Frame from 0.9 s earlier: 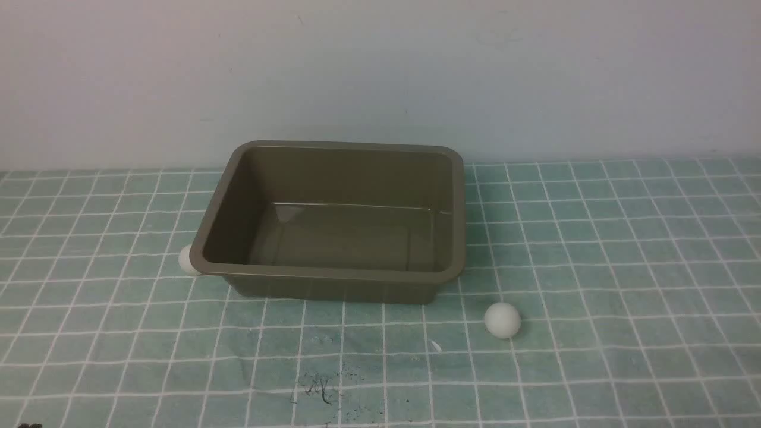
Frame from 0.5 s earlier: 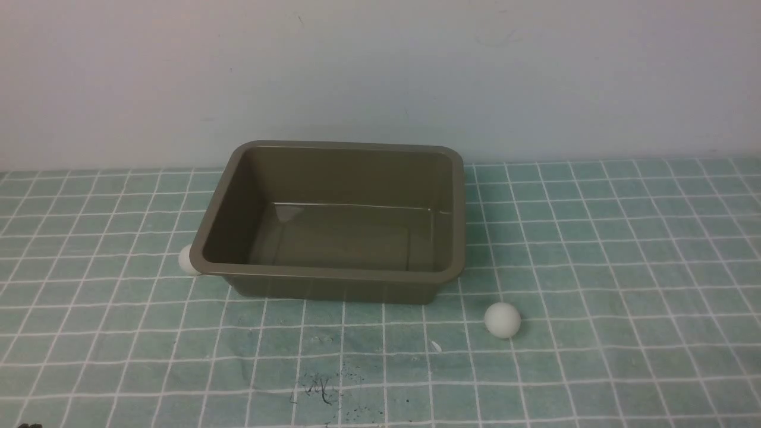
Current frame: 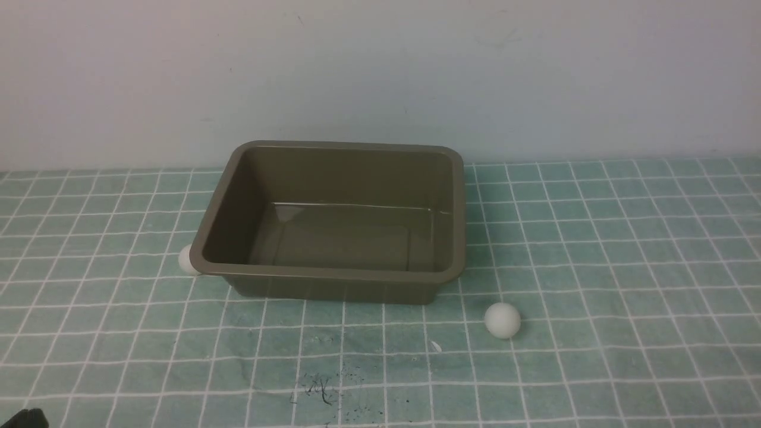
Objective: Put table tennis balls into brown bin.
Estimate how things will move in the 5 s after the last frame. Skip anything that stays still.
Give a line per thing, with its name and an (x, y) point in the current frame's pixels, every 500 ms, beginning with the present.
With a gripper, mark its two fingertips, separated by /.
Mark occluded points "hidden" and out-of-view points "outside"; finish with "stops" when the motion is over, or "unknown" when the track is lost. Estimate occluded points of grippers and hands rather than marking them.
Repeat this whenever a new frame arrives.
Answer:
white table tennis ball: (194, 259) (192, 259) (194, 259) (194, 259) (193, 259) hidden hidden hidden (363, 262) (366, 262) (352, 261)
white table tennis ball: (502, 320) (502, 320) (502, 320) (502, 320) (502, 320) (502, 320) (502, 320) (508, 319) (514, 317) (421, 197) (365, 207)
robot's left gripper: (34, 427)/(34, 427) outside (96, 293)/(96, 293) (153, 241)/(154, 241) (164, 239)/(200, 236) (167, 259)/(195, 256) (249, 151)/(275, 155) (204, 137)/(214, 138) (24, 150)/(24, 150) outside outside
robot's right gripper: outside outside outside outside outside outside (746, 265)/(746, 265) (529, 283)/(555, 275) (491, 322)/(517, 313) (388, 156)/(419, 151) (473, 77)/(487, 73)

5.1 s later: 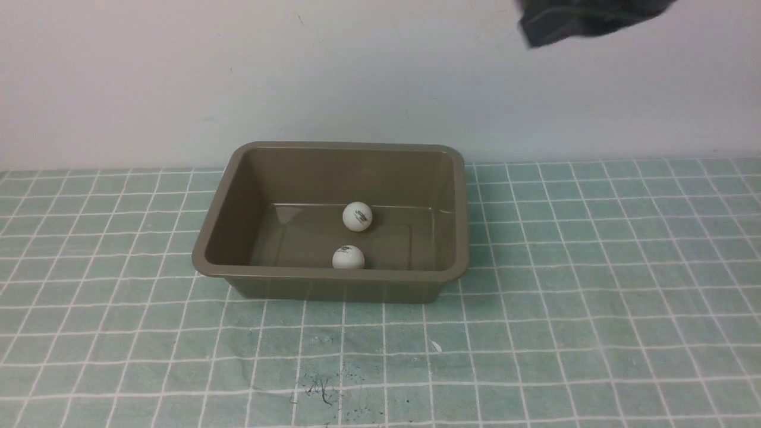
white table tennis ball: (348, 260) (332, 257) stops
white table tennis ball: (357, 216) (332, 207) (319, 204) (314, 206) (323, 208) (330, 209) stops
robot's left gripper: outside outside (14, 231)/(14, 231) (25, 240)/(25, 240) (18, 282)/(18, 282) outside stops
robot's right gripper: (548, 24)/(550, 23) outside outside outside outside outside outside outside outside outside outside

